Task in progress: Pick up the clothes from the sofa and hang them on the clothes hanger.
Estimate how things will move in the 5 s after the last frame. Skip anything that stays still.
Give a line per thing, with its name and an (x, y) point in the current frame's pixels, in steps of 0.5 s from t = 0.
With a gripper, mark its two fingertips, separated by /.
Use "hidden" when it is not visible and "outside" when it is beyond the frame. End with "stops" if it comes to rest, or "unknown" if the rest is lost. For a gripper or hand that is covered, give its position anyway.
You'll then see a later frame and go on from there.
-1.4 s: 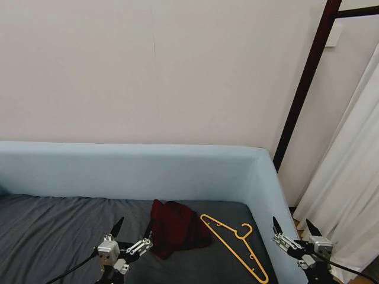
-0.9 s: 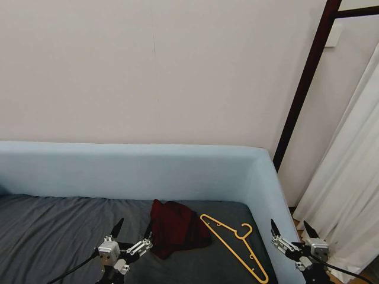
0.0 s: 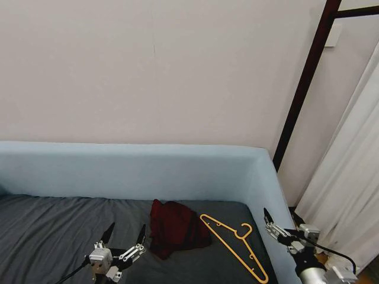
dark red shirt: (177, 228) (177, 228) (177, 228) (177, 228) (177, 228) (177, 228) (176, 228) (169, 227) (163, 212) (182, 160) (183, 219)
robot's left gripper: (116, 224)/(143, 225) (91, 238)/(121, 236) (75, 246)/(107, 242) (61, 252)/(97, 246) (62, 255)/(98, 249) (64, 257)/(99, 251) (64, 258)/(99, 252) (64, 258)/(99, 251) (63, 253)/(98, 246) (60, 248)/(94, 241) (64, 246)/(97, 240)
robot's right gripper: (294, 214)/(268, 211) (247, 208)/(229, 200) (214, 212)/(200, 201) (203, 217)/(189, 208) (202, 217)/(189, 208) (203, 225)/(192, 218) (195, 222)/(190, 220) (182, 215)/(182, 215) (175, 171)/(175, 171) (185, 111)/(185, 111) (175, 190)/(175, 190)

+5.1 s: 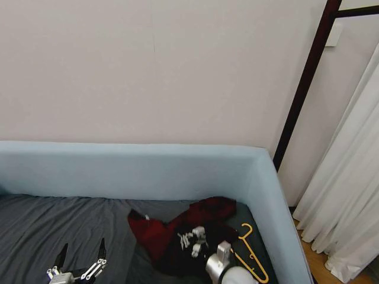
dark red shirt: (182, 237) (182, 241) (182, 245) (182, 248) stops
robot's right gripper: (176, 220)/(176, 220) (170, 276)/(170, 276) (170, 267)/(165, 269) (195, 225)/(182, 222) (206, 274)/(184, 275) (213, 250)/(193, 245) (215, 225)/(203, 212) (221, 231)/(208, 219) (218, 230)/(209, 222) (211, 223)/(210, 223) (184, 251)/(184, 251)

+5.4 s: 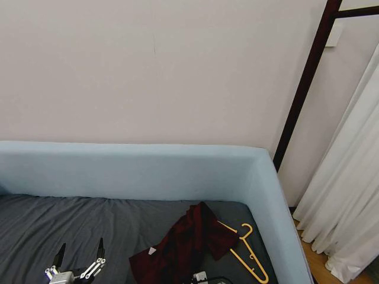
robot's left gripper: (66, 245)/(99, 240) (68, 245)/(101, 239) (72, 244)/(104, 238) (71, 245)/(103, 239) (72, 245)/(104, 240) (72, 245)/(104, 240) (72, 245)/(104, 240) (72, 245)/(103, 239) (76, 244)/(107, 239) (104, 229)/(133, 231) (123, 232)/(149, 243)
robot's right gripper: (182, 279)/(182, 279) (174, 264)/(165, 271) (202, 278)/outside (208, 239)/(189, 241) (207, 239)/(188, 239) (205, 240)/(190, 241) (197, 241)/(192, 242) (194, 227)/(194, 227) (192, 211)/(192, 211) (183, 204)/(183, 204) (181, 202)/(181, 202)

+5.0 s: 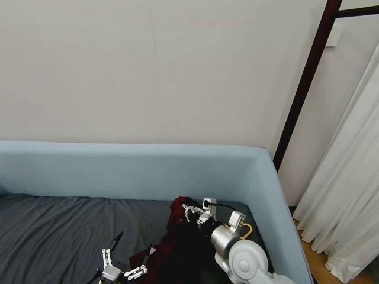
dark red shirt: (178, 247) (178, 246) (178, 246) (178, 246) (178, 243) (180, 244) (181, 245) (181, 246) (179, 246) (169, 250) (169, 250)
robot's left gripper: (123, 232)/(149, 243) (120, 243)/(144, 257) (117, 246)/(141, 260) (126, 227)/(149, 242) (143, 208)/(163, 222) (163, 211)/(183, 224) (165, 209)/(179, 218) (171, 212)/(174, 214) (164, 211)/(164, 211) (133, 222)/(133, 222) (123, 229)/(123, 229)
robot's right gripper: (181, 202)/(181, 202) (180, 197)/(180, 197) (180, 195)/(180, 195) (177, 197)/(177, 197) (177, 191)/(177, 191) (175, 194)/(175, 194) (173, 198)/(173, 198) (170, 199)/(170, 199) (172, 201)/(171, 201) (186, 217)/(176, 214) (201, 227)/(184, 227)

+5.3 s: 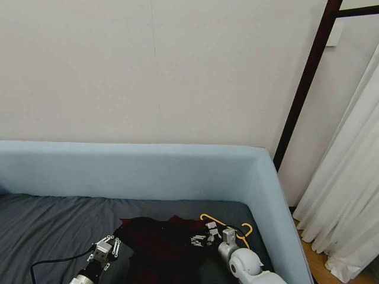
dark red shirt: (169, 250) (169, 250) (169, 250) (171, 244) (176, 224) (179, 211) (179, 219) (179, 228) (179, 247) (179, 251) (179, 253)
robot's left gripper: (123, 225)/(123, 225) (124, 224)/(124, 224) (124, 223)/(124, 223) (125, 220)/(125, 221) (124, 171)/(124, 171) (107, 96)/(108, 96) (41, 9)/(42, 9) (116, 126)/(116, 126) (144, 205)/(144, 205) (146, 211)/(146, 211) (144, 215)/(144, 215)
robot's right gripper: (204, 227)/(189, 232) (209, 232)/(197, 239) (201, 238)/(197, 241) (200, 236)/(200, 236) (207, 186)/(207, 186) (241, 120)/(241, 120) (290, 74)/(290, 74) (254, 154)/(254, 154) (214, 214)/(214, 214) (212, 223)/(211, 223) (230, 234)/(220, 236)

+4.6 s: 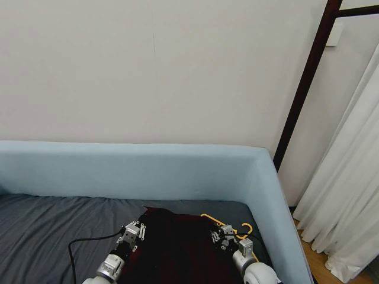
dark red shirt: (179, 251) (179, 254) (179, 254) (178, 254) (178, 254) (177, 253) (177, 253) (178, 252) (182, 255) (184, 259) (182, 258)
yellow clothes hanger: (238, 245) (238, 245) (238, 245) (238, 245) (239, 244) (236, 231) (219, 236) (201, 238) (195, 236) stops
robot's left gripper: (147, 212)/(147, 212) (143, 215)/(143, 215) (140, 212)/(140, 212) (138, 211)/(139, 211) (139, 210)/(139, 210) (140, 209)/(140, 209) (140, 202)/(140, 202) (141, 202)/(141, 202) (162, 217)/(162, 217) (177, 233)/(177, 233) (187, 249)/(187, 249)
robot's right gripper: (212, 225)/(210, 225) (237, 235)/(226, 238) (258, 238)/(241, 242) (260, 243)/(245, 248) (255, 247)/(250, 249) (251, 242)/(250, 242) (234, 229)/(233, 230) (215, 239)/(214, 240) (216, 235)/(215, 236) (219, 234)/(218, 235) (213, 233)/(212, 234)

